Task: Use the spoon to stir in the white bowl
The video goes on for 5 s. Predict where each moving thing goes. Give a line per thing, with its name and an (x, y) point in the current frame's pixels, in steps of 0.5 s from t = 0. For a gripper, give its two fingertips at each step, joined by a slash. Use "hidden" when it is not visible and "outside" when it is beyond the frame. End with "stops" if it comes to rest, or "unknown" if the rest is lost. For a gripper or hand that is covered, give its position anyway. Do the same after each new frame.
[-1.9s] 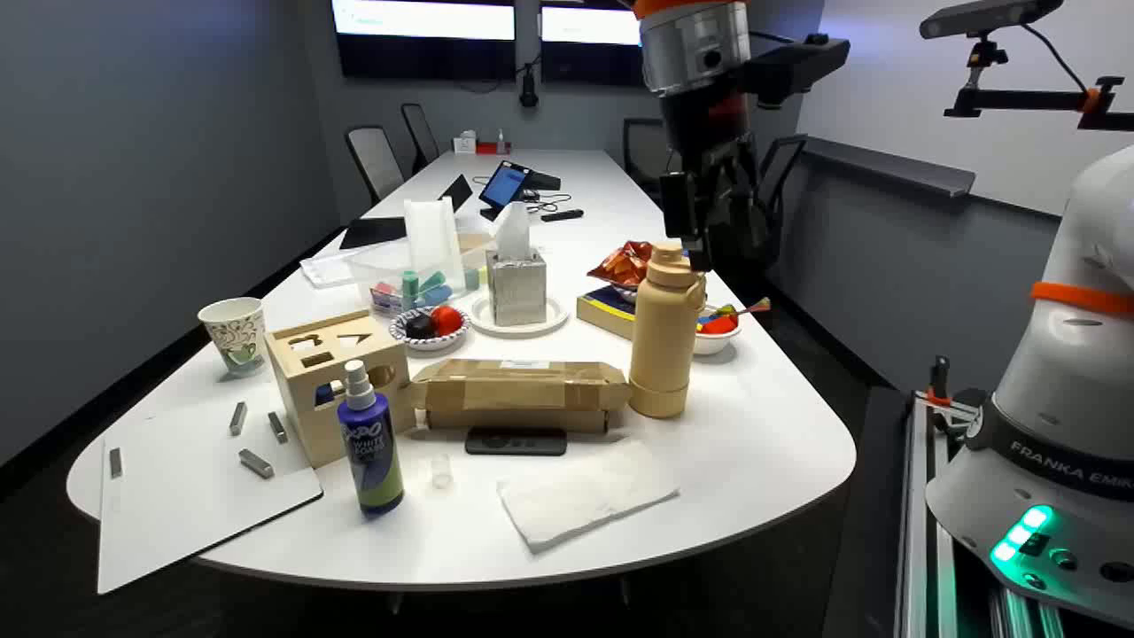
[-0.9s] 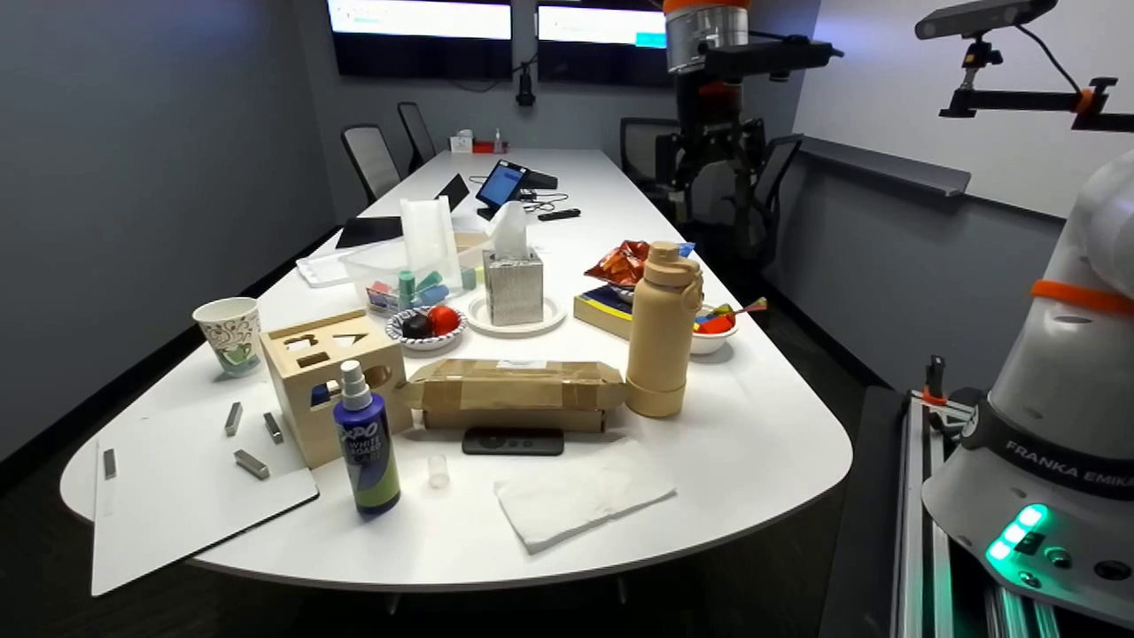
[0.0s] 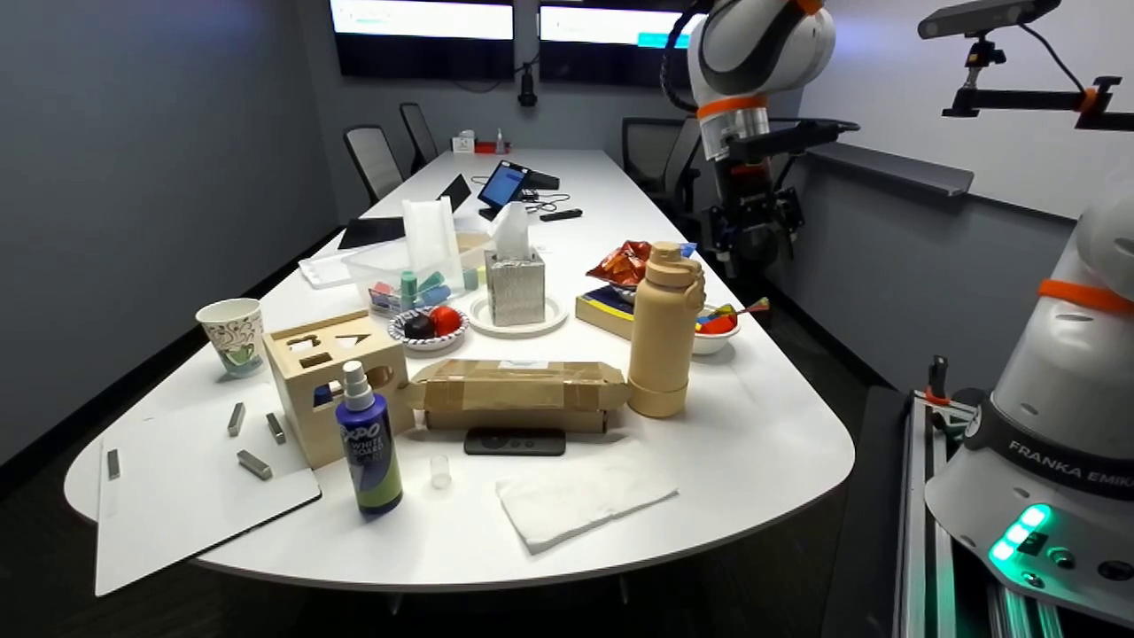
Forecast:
gripper: (786, 261)/(737, 276) (787, 288)/(740, 301) (786, 298)/(740, 312) (787, 302)/(741, 316) (784, 302)/(738, 316) (782, 295)/(736, 308) (775, 305)/(749, 312) (764, 313)/(762, 313) (763, 310)/(762, 310) (759, 294)/(758, 295) (764, 294)/(763, 294)

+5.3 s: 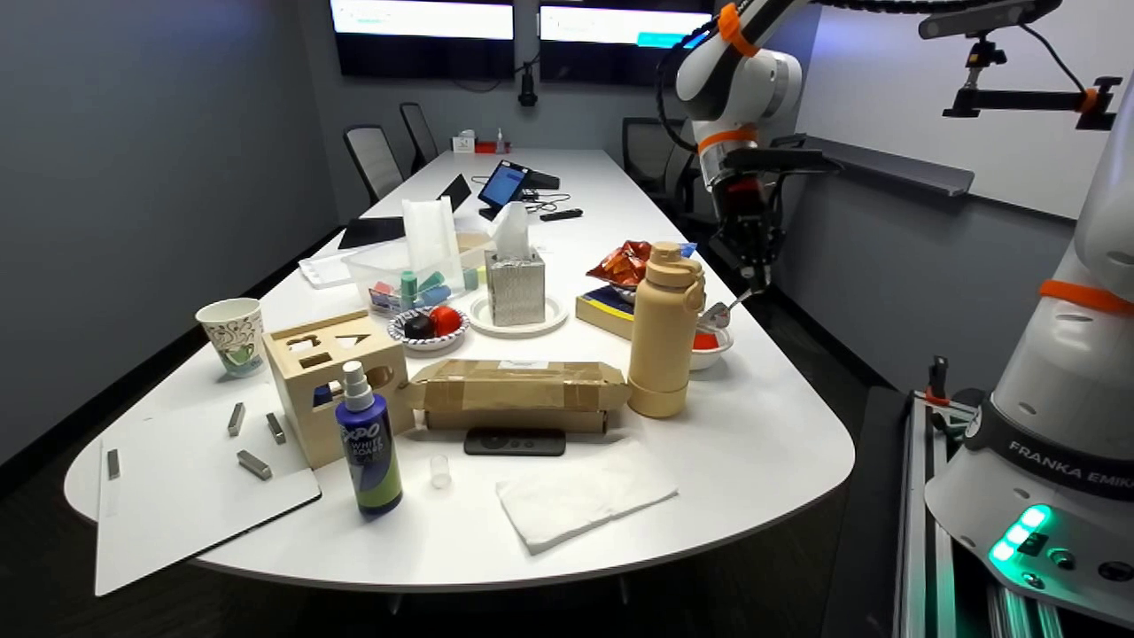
yellow toy block: hidden (703, 326) hidden hidden hidden hidden hidden (709, 345) stops
gripper: (764, 292)/(762, 292) (775, 293)/(773, 293) (772, 306)/(770, 307) (752, 300)/(750, 300) (762, 298)/(760, 298) (769, 303)/(768, 304) (747, 308)/(745, 309) (764, 305)/(762, 306) (775, 307)/(774, 307) (759, 309)/(757, 309) (782, 294)/(781, 295)

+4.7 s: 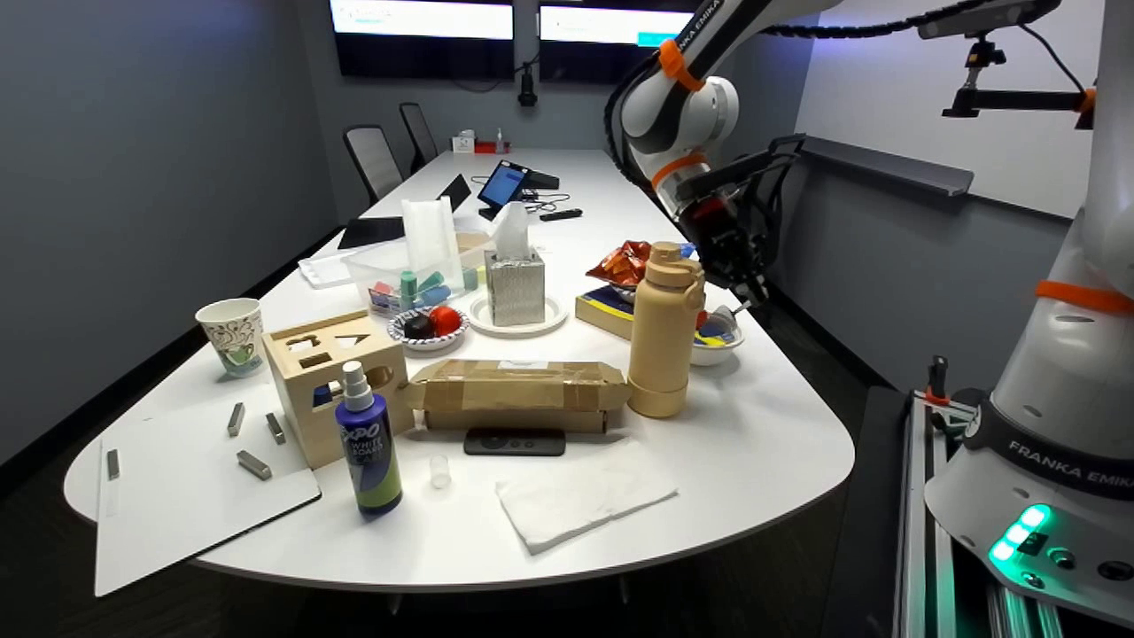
metal spoon with wooden handle: (728, 315) (752, 317) (734, 319) (745, 311) (757, 306) (757, 308) (754, 312) (743, 315) (734, 315) stops
white bowl: (703, 342) (715, 345) (727, 349) (730, 351) (732, 353) (732, 353) (731, 353) (725, 350) (717, 345) (713, 338) (712, 330)
red toy piece: (696, 319) (708, 321) (738, 333) (749, 342) (755, 347) (755, 347) (754, 347) (748, 342) (740, 336) (736, 329) (732, 322)
yellow toy block: (712, 342) (707, 342) (715, 350) (712, 350) (708, 349) (708, 348) (706, 347) (702, 343) (695, 338) (692, 333) (691, 328)
blue toy block: (700, 340) (700, 345) (725, 350) (724, 345) (721, 340) (719, 339) (716, 338) (709, 333) (701, 327) (697, 321) (696, 317)
gripper: (765, 303)/(763, 304) (790, 294)/(788, 295) (773, 298)/(771, 299) (768, 292)/(767, 293) (796, 283)/(794, 284) (796, 287)/(795, 289) (787, 289)/(786, 290) (775, 297)/(773, 298) (761, 305)/(760, 306) (760, 314)/(758, 315) (753, 316)/(751, 317)

